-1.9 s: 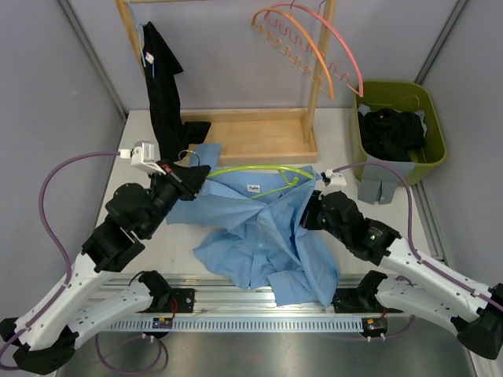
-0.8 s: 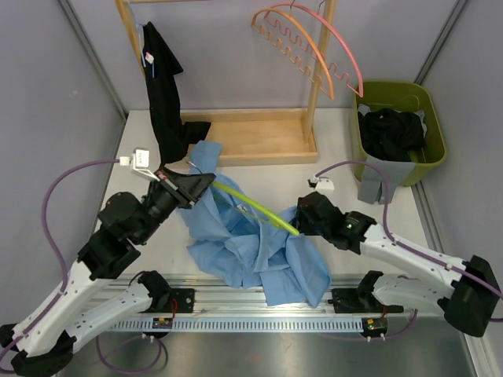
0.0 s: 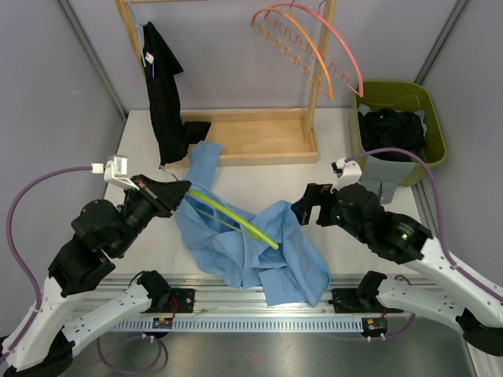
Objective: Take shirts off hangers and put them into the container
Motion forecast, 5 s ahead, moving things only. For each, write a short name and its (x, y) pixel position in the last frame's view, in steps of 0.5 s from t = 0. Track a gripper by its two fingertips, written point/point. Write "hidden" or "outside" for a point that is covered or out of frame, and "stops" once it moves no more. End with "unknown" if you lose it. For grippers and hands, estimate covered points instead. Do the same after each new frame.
lime green hanger: (222, 214) (229, 228) (240, 213) (238, 211) (253, 199) (285, 154) (268, 101) (258, 65) (262, 57) (265, 38) (270, 39)
robot's left gripper: (190, 181)/(190, 181) (208, 196)/(208, 196) (226, 182)/(226, 182) (232, 180)/(232, 180) (211, 169)/(239, 172) (172, 185)/(197, 186) (174, 202)/(198, 203) (172, 211)/(194, 212) (178, 217)/(201, 217) stops
robot's right gripper: (293, 207)/(320, 204) (285, 217)/(305, 205) (269, 234)/(289, 220) (278, 233)/(279, 231) (289, 227)/(291, 225) (322, 195)/(325, 194) (288, 124)/(291, 123) (280, 88)/(282, 88) (290, 80)/(293, 80) (301, 58)/(304, 58) (291, 71)/(294, 71)

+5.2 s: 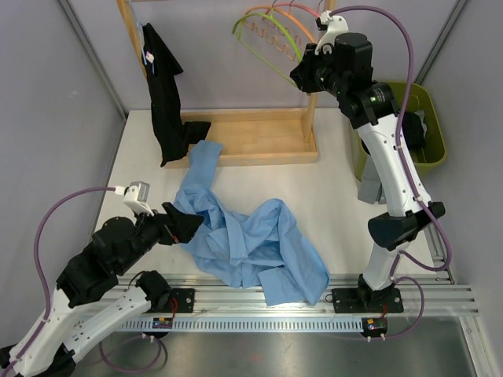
light blue shirt: (250, 238) (250, 238) (250, 238) (254, 240) (257, 242) (265, 246) (272, 236) (225, 216) (220, 215) (216, 215) (223, 216)
lime green hanger: (272, 42) (277, 42) (290, 46) (288, 47) stops
robot's left gripper: (181, 216)/(203, 216) (178, 218)/(200, 218) (175, 221)/(197, 221) (172, 223)/(194, 222) (172, 226)/(194, 225) (173, 226)/(194, 224) (179, 223)/(201, 221) (169, 227)/(190, 225) (162, 231)/(182, 228) stops
robot's right gripper: (293, 74)/(295, 74) (277, 115)/(304, 110) (242, 220)/(265, 209) (206, 257)/(229, 246) (230, 245)/(230, 245) (292, 244)/(292, 244) (292, 200)/(292, 200) (207, 182)/(207, 182) (187, 227)/(204, 212) (186, 224)/(205, 209) (206, 221)/(218, 213)

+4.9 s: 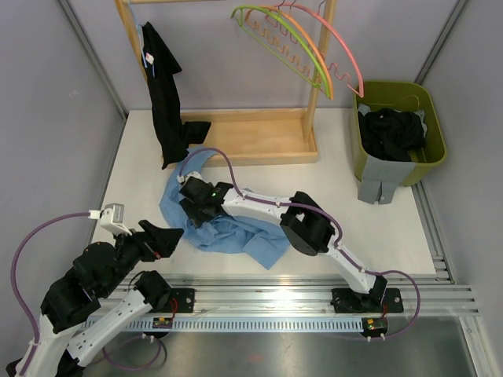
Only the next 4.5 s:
light blue shirt: (220, 217) (240, 214) (304, 214) (354, 150) (403, 86) (419, 74) (408, 100) (398, 125) (398, 133) (398, 134)
olive green bin: (398, 132) (398, 132) (398, 132) (398, 132) (398, 132) (398, 133) (398, 135) (398, 137) (396, 146) (396, 146)
robot's left gripper: (160, 232)/(181, 229) (161, 232)/(181, 229) (162, 231)/(183, 228) (171, 227)/(192, 224) (174, 224)/(196, 221) (176, 226)/(197, 223) (174, 232)/(195, 228) (181, 234)/(202, 230) (170, 229)/(191, 227) (158, 228)/(178, 228)
robot's right gripper: (200, 224)/(217, 212) (229, 209)/(229, 209) (299, 190)/(299, 190) (395, 148)/(395, 148) (465, 35)/(465, 35) outside (392, 117)/(392, 117) (373, 124)/(391, 139) (401, 84)/(425, 104) (374, 136)/(403, 140)

